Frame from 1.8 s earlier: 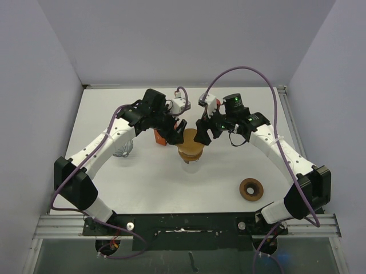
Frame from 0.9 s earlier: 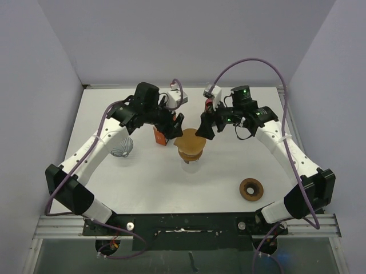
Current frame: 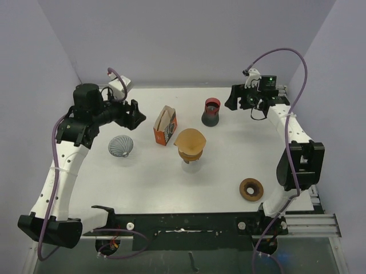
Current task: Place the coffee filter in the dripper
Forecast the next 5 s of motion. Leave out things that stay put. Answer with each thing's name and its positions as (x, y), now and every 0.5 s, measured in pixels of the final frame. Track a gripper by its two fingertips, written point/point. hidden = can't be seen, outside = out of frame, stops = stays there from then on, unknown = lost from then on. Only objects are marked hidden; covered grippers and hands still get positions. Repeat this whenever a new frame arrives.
dark carafe with red rim: (211, 112) (211, 112) (211, 112) (211, 112) (212, 115) (213, 128) (215, 137) stops
robot's left gripper: (133, 108)/(145, 116) (125, 117)/(138, 124) (123, 115)/(136, 123) (123, 115)/(136, 123) (123, 116)/(136, 123) (122, 117)/(135, 124) (120, 117)/(133, 124) (121, 117)/(134, 125) (121, 118)/(134, 125) (117, 117)/(133, 125) (116, 117)/(132, 124)
robot's right gripper: (226, 104)/(238, 101) (220, 96)/(231, 95) (213, 101)/(222, 99) (217, 102)/(222, 101) (217, 104)/(219, 104) (220, 115)/(220, 114) (219, 127)/(220, 127) (220, 125)/(221, 125) (219, 125)/(228, 120) (239, 138)/(252, 128) (250, 179)/(260, 166)

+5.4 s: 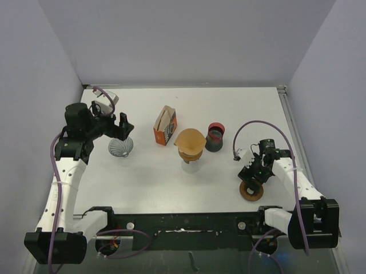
brown wooden ring: (251, 190) (251, 190) (251, 181) (243, 156) (230, 131) (220, 124) (217, 127) stops
robot's left gripper: (117, 118)/(132, 125) (117, 118)/(133, 126) (117, 118)/(133, 126) (117, 118)/(133, 125) (117, 121)/(132, 126) (112, 121)/(127, 125) (112, 122)/(127, 126) (112, 122)/(127, 126) (111, 121)/(126, 126) (104, 128)/(120, 133) (104, 140)/(116, 142)
robot's right gripper: (252, 188)/(260, 176) (253, 187)/(258, 179) (252, 182)/(255, 178) (249, 147)/(253, 143) (231, 125)/(234, 121) (222, 122)/(225, 119) (221, 126)/(224, 122) (220, 126)/(224, 122) (218, 127)/(225, 120) (221, 117)/(230, 109) (230, 114)/(240, 106)

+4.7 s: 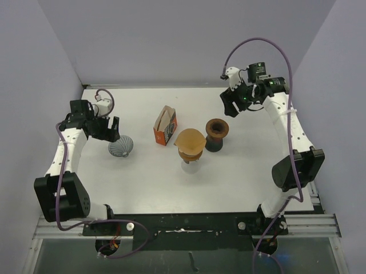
ribbed glass dripper cone: (121, 146) (121, 146) (121, 146) (121, 143) (119, 129) (137, 103) (175, 96) (205, 106) (214, 115) (216, 119) (218, 121)
robot's left gripper: (104, 132)/(118, 136) (107, 142)/(115, 144) (112, 144)/(115, 145) (115, 142)/(115, 142) (113, 128)/(113, 128) (131, 96)/(131, 96) (172, 91)/(172, 91) (201, 103)/(201, 103) (209, 112)/(209, 112) (211, 116)/(211, 116) (211, 118)/(212, 118)
robot's right gripper: (226, 113)/(235, 104) (229, 117)/(239, 109) (229, 118)/(238, 111) (229, 119)/(238, 111) (229, 120)/(238, 112) (230, 120)/(240, 112) (243, 120)/(254, 113) (247, 125)/(258, 118) stops

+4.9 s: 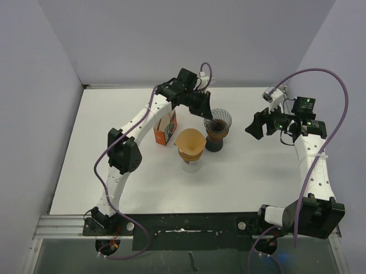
robot's right gripper: (246, 128)/(258, 120) (232, 124)/(242, 116) (228, 121)/(236, 116) (227, 119)/(232, 117) (226, 116)/(230, 115) (225, 118)/(228, 116) stops

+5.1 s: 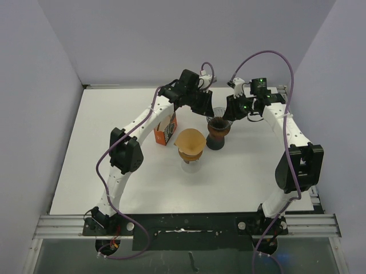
robot's left gripper: (212, 116)/(213, 116) (212, 116)/(213, 116) (213, 116)/(213, 116) (212, 117)/(214, 118) (209, 115)/(214, 117) (194, 98)/(200, 102) (145, 96)/(152, 98) (153, 103)/(157, 105) (163, 106)/(167, 108) (167, 108)/(169, 110) (168, 110)/(170, 111)
robot's right gripper: (224, 118)/(225, 117) (223, 118)/(225, 117) (224, 118)/(226, 117) (222, 121)/(227, 118) (221, 119)/(229, 114) (226, 111)/(236, 103) (232, 113)/(243, 104) (241, 117)/(252, 110) (247, 117)/(259, 110) stops

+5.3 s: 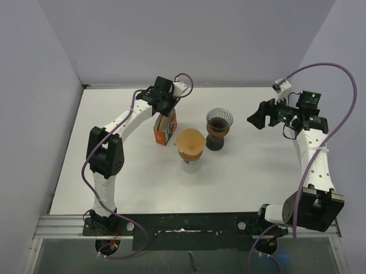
white paper coffee filter: hidden hidden hidden hidden hidden hidden hidden hidden (162, 120) (159, 115) (157, 110)
robot's left gripper: (167, 109)/(169, 111) (167, 110)/(169, 111) (168, 110)/(170, 112) (167, 109)/(169, 111) (167, 109)/(168, 111) (168, 110)/(168, 111) (168, 110)/(169, 111) (168, 111)/(168, 111) (168, 108)/(168, 108) (166, 100)/(166, 100) (163, 94)/(163, 94)
robot's right gripper: (248, 118)/(261, 112) (249, 118)/(261, 112) (249, 119)/(261, 112) (249, 119)/(262, 112) (249, 119)/(262, 113) (249, 119)/(262, 113) (249, 119)/(262, 112) (249, 119)/(262, 112) (249, 119)/(262, 112) (237, 115)/(249, 106) (224, 107)/(233, 95)

